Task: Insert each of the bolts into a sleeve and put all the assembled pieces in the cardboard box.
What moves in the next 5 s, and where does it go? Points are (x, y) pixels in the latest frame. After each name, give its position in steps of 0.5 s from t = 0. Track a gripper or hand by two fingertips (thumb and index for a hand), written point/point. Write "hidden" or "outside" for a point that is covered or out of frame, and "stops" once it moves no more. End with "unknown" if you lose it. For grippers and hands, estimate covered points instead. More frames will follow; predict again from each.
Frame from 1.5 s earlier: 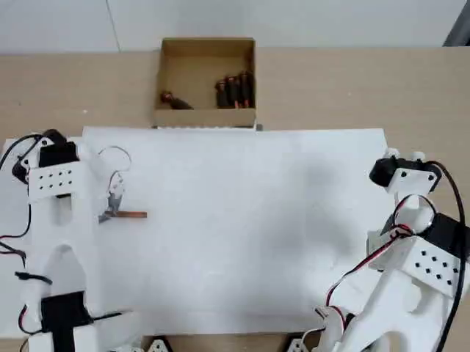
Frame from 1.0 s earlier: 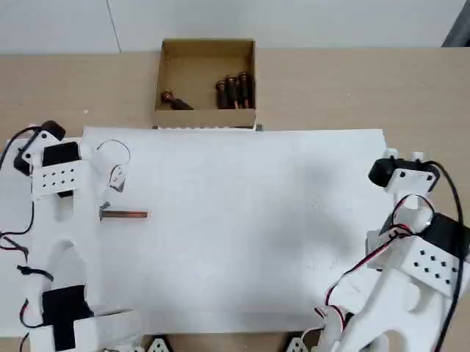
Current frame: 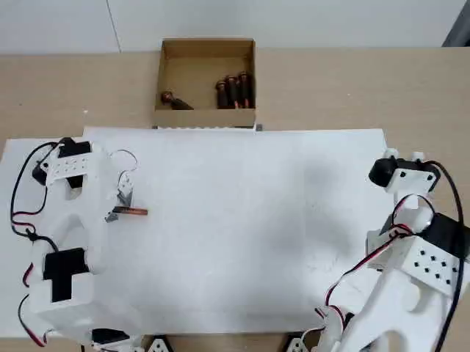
copper-coloured bolt: (124, 210) (125, 191) (126, 173) (131, 157) (147, 142) (151, 153) (151, 174) (154, 181) (169, 186) (188, 194) (196, 200)
black sleeve: hidden hidden hidden hidden hidden (335, 203) (301, 202) (249, 212) (225, 223) (219, 229) (218, 231)
left gripper: (109, 220)/(127, 207) (114, 197)/(128, 187) (118, 175)/(129, 167) (126, 155)/(135, 152) (141, 144)/(153, 144) (147, 154)/(159, 155) (146, 170)/(160, 170) (147, 178)/(162, 174) (161, 182)/(176, 177) (179, 188)/(194, 184) (187, 193)/(201, 189)
right gripper: (379, 241)/(392, 243) (375, 233)/(388, 236) (371, 226)/(385, 228) (361, 221)/(376, 219) (349, 220)/(366, 215) (333, 208)/(350, 204) (291, 201)/(308, 197) (237, 211)/(255, 204) (212, 223)/(230, 213) (205, 230)/(223, 216) (204, 230)/(222, 217)

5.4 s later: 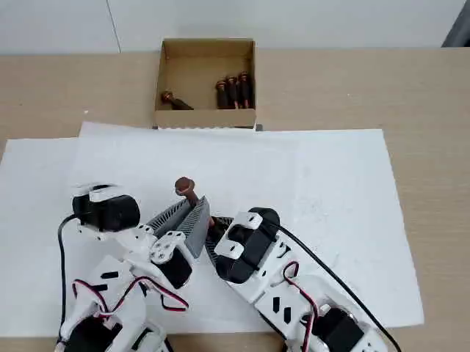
copper-coloured bolt: (198, 205) (210, 221) (213, 227) (217, 233) (219, 233) hidden hidden hidden (294, 124) (259, 83) (234, 63)
black sleeve: (218, 231) (216, 231) (216, 231) (218, 232) (218, 232) hidden hidden hidden (294, 125) (259, 84) (234, 64)
left gripper: (191, 198)/(205, 196) (201, 214)/(219, 215) (198, 213)/(228, 222) (188, 203)/(218, 211) (169, 194)/(175, 196) (148, 202)/(155, 203) (132, 209)/(140, 209) stops
right gripper: (204, 230)/(222, 217) (203, 230)/(220, 218) (204, 230)/(221, 218) (204, 230)/(222, 217) (214, 228)/(231, 216) (255, 218)/(271, 209) (288, 207)/(304, 202) (293, 198)/(309, 193) (284, 127)/(301, 124) (252, 88)/(265, 84) (223, 73)/(234, 68)

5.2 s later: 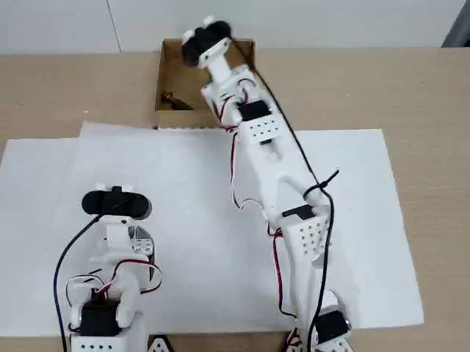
right gripper: (209, 81)/(220, 75) (198, 100)/(208, 93) (194, 96)/(209, 87) (203, 81)/(221, 72) (273, 61)/(294, 56) (328, 106)/(351, 103) (342, 160)/(365, 158) (329, 200)/(349, 198) (323, 216)/(339, 215) (323, 222)/(334, 220) (322, 224)/(333, 222)

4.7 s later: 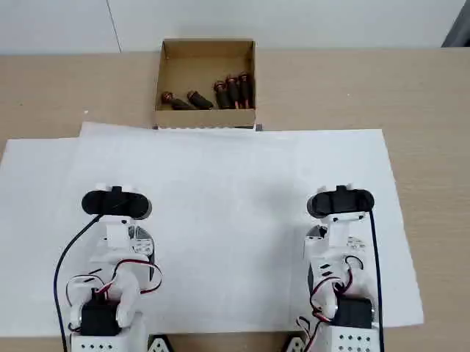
white paper sheet: (181, 222) (181, 222) (181, 222) (182, 222) (185, 222) (192, 223) stops
hand on the right: outside outside outside (356, 167)/(351, 160) (310, 154)/(310, 145) (297, 142)/(290, 137) outside outside outside outside outside

